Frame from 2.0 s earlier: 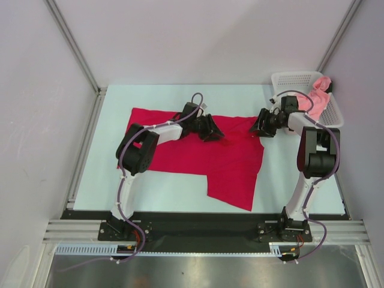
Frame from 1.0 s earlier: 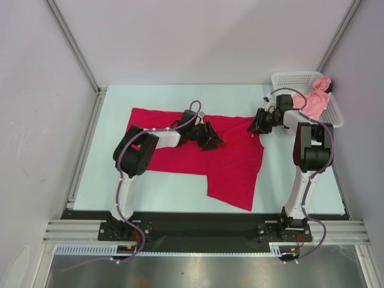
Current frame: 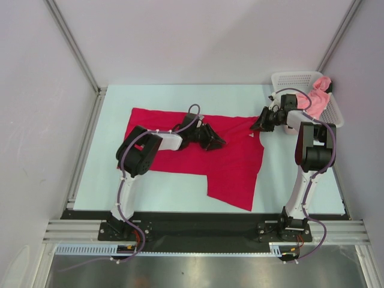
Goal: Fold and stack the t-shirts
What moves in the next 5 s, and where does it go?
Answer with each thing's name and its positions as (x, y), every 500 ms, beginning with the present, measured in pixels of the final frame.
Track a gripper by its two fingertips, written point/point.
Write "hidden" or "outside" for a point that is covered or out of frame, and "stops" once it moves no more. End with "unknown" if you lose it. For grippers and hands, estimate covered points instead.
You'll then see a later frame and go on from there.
robot's left gripper: (223, 146)/(226, 143) (224, 148)/(226, 146) (224, 148)/(224, 148) (221, 148)/(221, 148) (220, 149)/(220, 149) (215, 155)/(218, 153) (168, 120)/(175, 116) (139, 112)/(148, 108) (131, 114)/(140, 110) (136, 112)/(139, 110) (134, 112)/(134, 112)
robot's right gripper: (251, 129)/(251, 129) (251, 129)/(251, 129) (252, 135)/(252, 135) (253, 146)/(253, 146) (253, 154)/(253, 154) (252, 157)/(254, 159) (259, 116)/(267, 120) (255, 115)/(264, 118) (254, 119)/(263, 121) (255, 121)/(261, 123) (260, 121)/(260, 121)

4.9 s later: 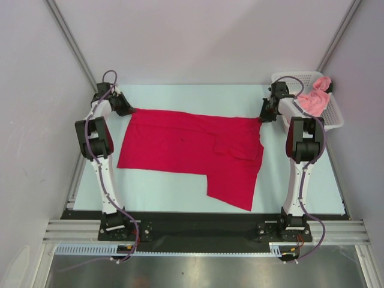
red t-shirt: (199, 151) (198, 151) (198, 150) (197, 150) (197, 150) (197, 150) (197, 150) (197, 150) (198, 150) (197, 146) (195, 136)
robot's left gripper: (135, 112)/(135, 112) (123, 112)/(129, 108) (113, 135)/(122, 129) (121, 169)/(127, 162) (118, 170)/(123, 164) (118, 168)/(119, 166) (120, 164)/(120, 164) (122, 165)/(122, 165) (123, 165)/(123, 165) (123, 161)/(123, 161) (118, 137)/(118, 137)
robot's right gripper: (260, 122)/(261, 122) (256, 116)/(262, 118) (255, 112)/(267, 114) (240, 161)/(250, 165) (249, 171)/(257, 178) (250, 173)/(259, 181) (248, 184)/(255, 190) (247, 185)/(252, 189) (250, 188)/(250, 188) (257, 171)/(257, 171) (255, 146)/(255, 146)

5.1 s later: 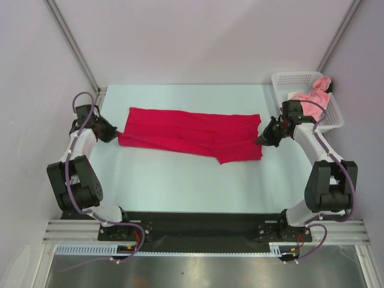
robot's left gripper: (119, 133)/(119, 133) (122, 127)/(122, 127) (125, 126)/(125, 126) (127, 125)/(127, 125) (127, 124)/(127, 124) (120, 122)/(126, 116) (151, 122)/(157, 119) (157, 133)/(162, 130) (156, 133)/(161, 130) (129, 138)/(139, 130) (119, 154)/(127, 143)
robot's right gripper: (256, 143)/(256, 143) (256, 129)/(256, 129) (253, 127)/(253, 127) (253, 129)/(253, 129) (253, 125)/(253, 125) (253, 121)/(254, 122) (248, 118)/(255, 120) (205, 132)/(207, 133) (205, 134)/(206, 134) (212, 129)/(218, 131) (243, 147)/(250, 155)

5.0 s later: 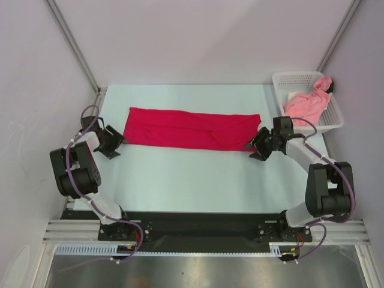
red t-shirt: (192, 130) (192, 130) (192, 130) (194, 128) (201, 136) (209, 147) (216, 149) stops
robot's left gripper: (119, 154)/(127, 143) (121, 143)/(124, 138) (123, 139)/(123, 139) (146, 154)/(146, 154) (177, 190)/(177, 190) (216, 199)/(216, 199) (237, 199)/(238, 199) (220, 181)/(230, 183) (189, 181)/(198, 180) (188, 200)/(194, 197) (192, 205)/(199, 203)
robot's right gripper: (243, 147)/(250, 155) (247, 146)/(253, 156) (244, 146)/(247, 151) (246, 119)/(248, 121) (242, 106)/(244, 108) (233, 100)/(235, 102) (231, 97)/(232, 98) (238, 97)/(244, 102) (240, 152)/(250, 157) (241, 196)/(250, 201) (244, 202)/(251, 206)

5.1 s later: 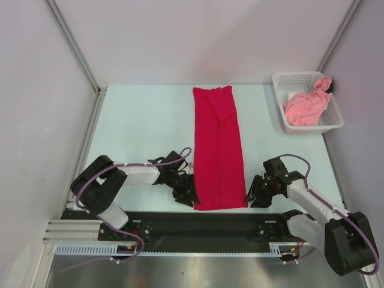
red t-shirt: (218, 150) (218, 150) (218, 138) (217, 126) stops
robot's left gripper: (193, 205)/(199, 203) (197, 207)/(197, 207) (203, 165)/(203, 165) (198, 131)/(198, 131) (198, 130)/(198, 130) (189, 126)/(194, 122) (204, 137)/(208, 135) (201, 136)/(206, 134) (189, 151)/(197, 144) (194, 163)/(199, 153) (194, 162)/(197, 155)
robot's right gripper: (244, 202)/(251, 205) (245, 202)/(246, 203) (241, 161)/(241, 161) (238, 126)/(238, 126) (239, 126)/(239, 126) (242, 120)/(247, 123) (229, 133)/(231, 134) (238, 119)/(239, 120) (240, 133)/(247, 138) (242, 155)/(246, 164) (241, 154)/(244, 162)

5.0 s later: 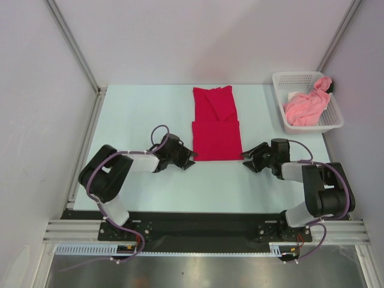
red t-shirt: (217, 125) (217, 125) (217, 125) (215, 134) (215, 153) (214, 144) (214, 138) (213, 136) (212, 132) stops
robot's left gripper: (194, 162)/(197, 155) (195, 160)/(197, 156) (195, 159)/(195, 159) (195, 169)/(195, 169) (190, 185)/(190, 185) (192, 144)/(192, 144) (193, 121)/(193, 121) (189, 119)/(189, 119) (189, 114)/(189, 114) (177, 106)/(181, 103) (209, 116)/(211, 114)
robot's right gripper: (241, 154)/(244, 162) (241, 154)/(243, 160) (241, 158)/(241, 158) (243, 163)/(243, 163) (247, 186)/(247, 186) (244, 146)/(244, 146) (236, 116)/(236, 116) (233, 115)/(233, 115) (233, 112)/(233, 112) (243, 106)/(247, 110) (217, 114)/(217, 114)

